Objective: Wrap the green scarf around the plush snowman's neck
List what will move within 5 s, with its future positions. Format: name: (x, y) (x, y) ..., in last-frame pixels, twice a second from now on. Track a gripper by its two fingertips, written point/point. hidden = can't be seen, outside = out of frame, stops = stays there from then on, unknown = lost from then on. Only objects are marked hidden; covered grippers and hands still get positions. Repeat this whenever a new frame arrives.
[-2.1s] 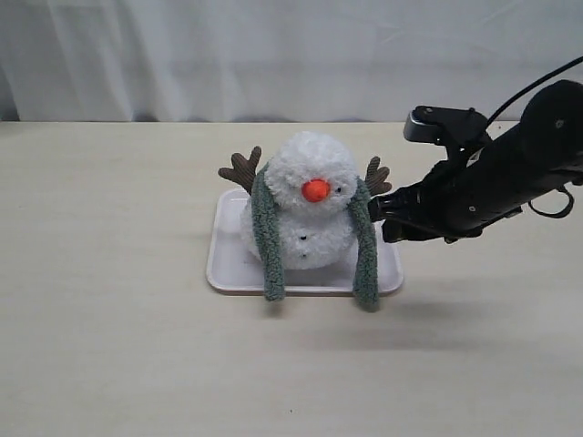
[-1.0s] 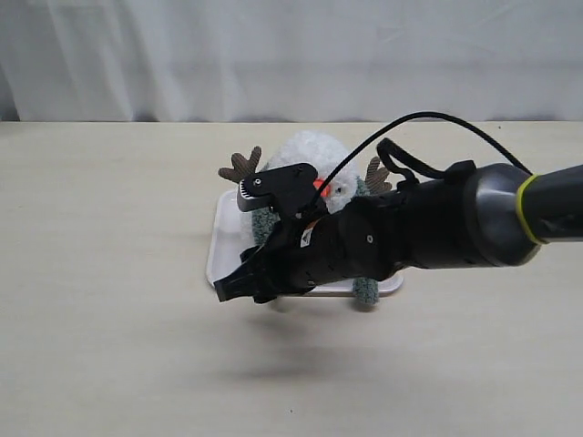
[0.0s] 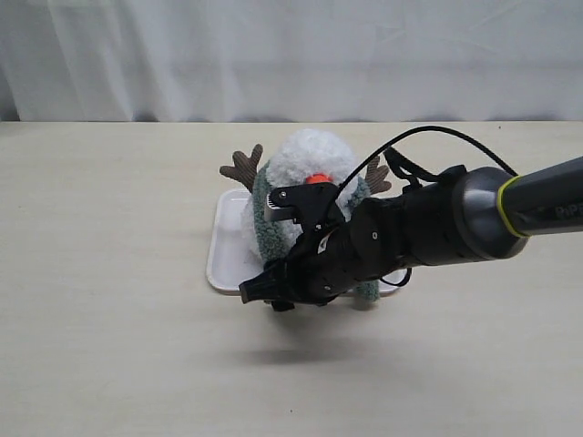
robot's right gripper: (264, 296)/(303, 285) (269, 278)/(292, 273) (284, 286)/(287, 284) (327, 289)/(330, 286) (329, 300)/(332, 298) (337, 312)/(370, 288) (351, 285)/(387, 275) (366, 277)/(369, 276) (356, 260)/(360, 260) (331, 281)/(334, 281) (329, 285)/(335, 284)

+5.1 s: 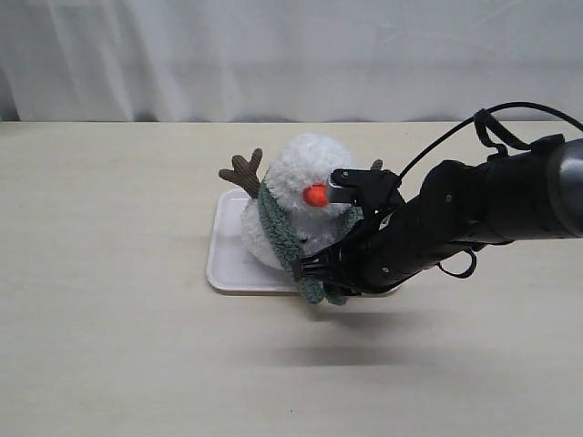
robot's right gripper: (326, 287)/(338, 285) (321, 307)/(350, 302) (317, 331)/(345, 323) (364, 208)/(411, 202) (383, 278)/(427, 270) (336, 254)/(378, 241) (341, 275)/(381, 262) (359, 270)/(362, 269) (360, 253)/(364, 253) (316, 235)/(319, 235) (310, 252)/(317, 252)

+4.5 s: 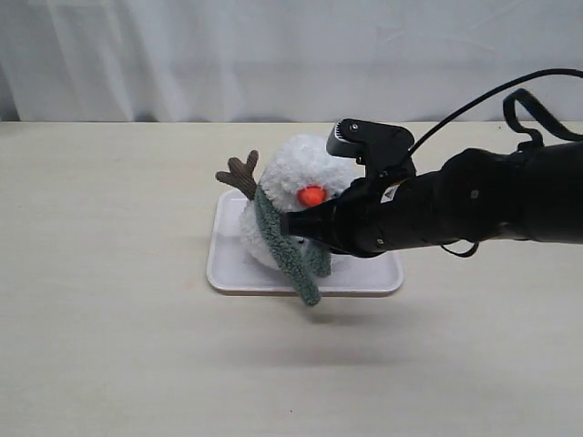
robot's right gripper: (316, 235)/(319, 235) (310, 252)/(317, 252) (299, 269)/(330, 269) (299, 315)/(337, 309) (310, 343)/(335, 335) (329, 295)/(332, 294) (379, 220)/(382, 219) (506, 186)/(509, 183) outside outside outside

